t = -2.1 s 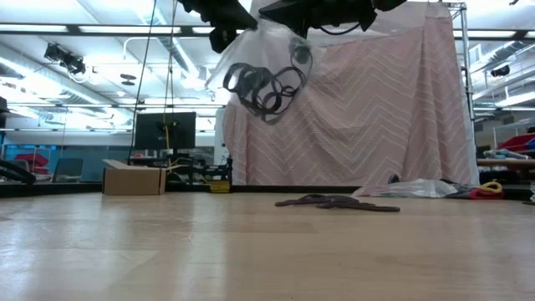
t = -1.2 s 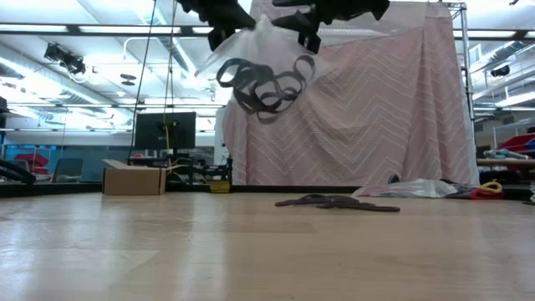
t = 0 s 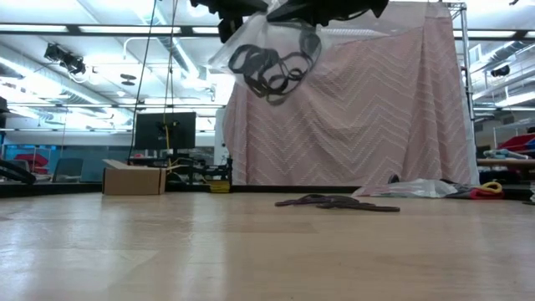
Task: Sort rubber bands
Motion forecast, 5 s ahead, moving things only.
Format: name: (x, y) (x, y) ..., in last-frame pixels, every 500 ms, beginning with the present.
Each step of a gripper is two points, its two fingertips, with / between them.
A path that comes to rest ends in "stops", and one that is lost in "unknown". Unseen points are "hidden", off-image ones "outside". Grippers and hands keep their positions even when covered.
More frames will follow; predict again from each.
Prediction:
clear bag with black rubber bands: (270, 57) (271, 53) (270, 58) (269, 58) (275, 47) (278, 42) (269, 51) (267, 61) (269, 64) (247, 140) (259, 188)
robot's left gripper: (266, 10)/(266, 8) (267, 6)/(267, 4) (269, 8)/outside (269, 7)/outside (259, 18)/(253, 14) (272, 4)/(265, 15) outside/(262, 12) (267, 1)/(257, 14) (267, 8)/(256, 20) (268, 14)/(262, 21) (243, 45)/(241, 42)
robot's right gripper: (268, 21)/(268, 21) (267, 15)/(267, 15) (266, 13)/(266, 13) (267, 9)/(267, 9) outside outside outside (270, 14)/(270, 14) (272, 10)/(272, 10) outside (281, 82)/(281, 82)

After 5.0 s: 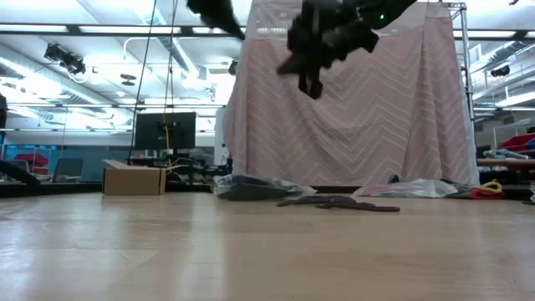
clear bag with black rubber bands: (259, 188) (259, 188) (256, 188) (251, 187) (248, 187) (248, 187) (250, 187) (254, 187) (256, 187) (256, 188) (261, 177)
robot's left gripper: (245, 39)/(243, 37) (246, 93)/(245, 89) (246, 103)/(246, 100) (238, 109)/(239, 106) (236, 111)/(236, 108) (220, 152)/(220, 149) (240, 186)/(240, 185) (247, 184)/(248, 182) (247, 184)/(248, 182) (249, 183)/(249, 181) (250, 169)/(250, 167)
robot's right gripper: (278, 74)/(278, 74) (303, 144)/(304, 146) (303, 166)/(312, 181) (280, 178)/(285, 185) (282, 172)/(287, 181) (285, 179)/(299, 196) (278, 179)/(290, 194) (272, 176)/(273, 177) (265, 164)/(268, 172) (265, 172)/(271, 183) (274, 186)/(274, 186)

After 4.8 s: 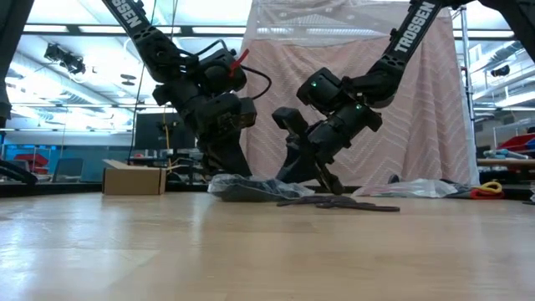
clear bag with black rubber bands: (256, 188) (272, 155) (282, 124) (275, 112) (276, 112) (274, 105) (271, 87) (267, 99) (275, 102) (282, 93) (264, 85)
robot's left gripper: (250, 182)/(250, 180) (256, 95)/(255, 92) (256, 85)/(255, 79) (246, 78)/(244, 63) (252, 76)/(250, 62) (252, 70)/(252, 68) (254, 67)/(254, 67) (255, 66)/(255, 66) (266, 51)/(266, 51) (266, 53)/(266, 53) (256, 40)/(256, 40)
robot's right gripper: (273, 189)/(274, 189) (293, 154)/(293, 154) (284, 79)/(284, 79) (284, 75)/(284, 75) (280, 70)/(280, 70) (278, 68)/(278, 68) (264, 45)/(264, 49) (266, 29)/(265, 48) (264, 40)/(265, 54) (267, 47)/(267, 50) (270, 51)/(270, 52)

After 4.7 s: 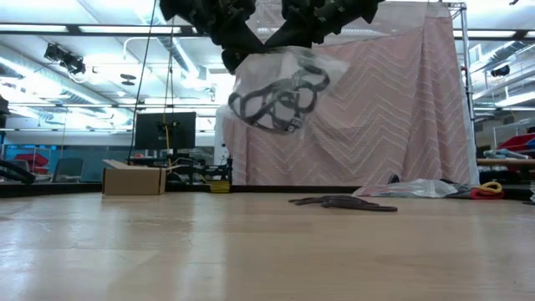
clear bag with black rubber bands: (283, 90) (252, 82) (240, 85) (301, 131) (359, 171) (393, 187) stops
robot's left gripper: (265, 52)/(265, 52) (251, 16)/(251, 16) outside (234, 8)/outside (236, 7)/outside (227, 49)/(226, 40) (150, 76)/(149, 67) outside outside (97, 200)/(97, 200) (263, 68)/(263, 68)
robot's right gripper: (268, 49)/(268, 51) (272, 53)/(272, 54) (275, 70)/(275, 70) (330, 112)/(330, 112) (389, 143)/(389, 143) (424, 155)/(434, 156) (340, 65)/(345, 84) (365, 46)/(361, 67) (371, 56)/(367, 77) (374, 38)/(369, 62) (327, 12)/(325, 32)

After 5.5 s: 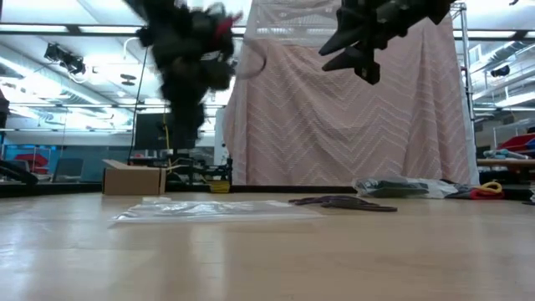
empty clear zip bag: (214, 211) (214, 211) (218, 209) (239, 199) (260, 189) (281, 154) (302, 120) (315, 98) (314, 96) (312, 80) (311, 58)
robot's left gripper: (199, 139)/(199, 138) (165, 186)/(163, 179) (169, 206)/(167, 200) (170, 223)/(170, 223) (218, 171)/(218, 171) (248, 113)/(248, 113) (268, 81)/(268, 81) (280, 66)/(280, 66) (277, 53)/(278, 52) (267, 44)/(269, 36) (279, 28)/(279, 18)
robot's right gripper: (321, 57)/(323, 69) (318, 63)/(321, 73) (323, 67)/(326, 77) (328, 71)/(330, 81) (330, 67)/(330, 78) (332, 64)/(331, 74) (297, 61)/(295, 70) (292, 70)/(292, 72) (293, 75)/(293, 75) (296, 47)/(296, 47) (302, 24)/(302, 24)

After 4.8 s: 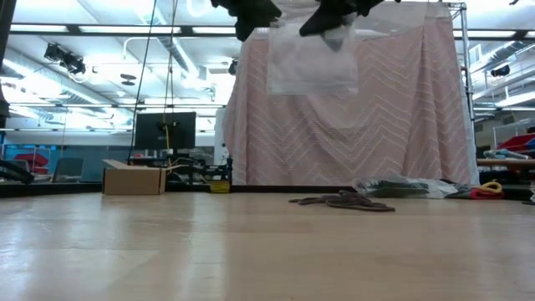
empty clear zip bag: (312, 60) (310, 54) (308, 49) (311, 59) (308, 63) (304, 57) (303, 53) (304, 47) (293, 61) (278, 83) (281, 76)
robot's left gripper: (280, 26)/(281, 16) (278, 29)/(278, 21) (282, 20)/(282, 20) (281, 25)/(281, 25) (296, 26)/(296, 26) (296, 19)/(296, 19) (296, 13)/(296, 13) (295, 12)/(295, 12) (282, 35)/(282, 35) (279, 42)/(279, 42) (281, 34)/(281, 34)
robot's right gripper: (301, 33)/(301, 33) (302, 19)/(302, 19) (301, 19)/(301, 19) (300, 13)/(300, 21) (301, 15)/(301, 23) (302, 16)/(301, 24) (301, 15)/(299, 25) (297, 13)/(295, 23) (293, 13)/(293, 14) (295, 29)/(294, 33) (287, 19)/(282, 36)

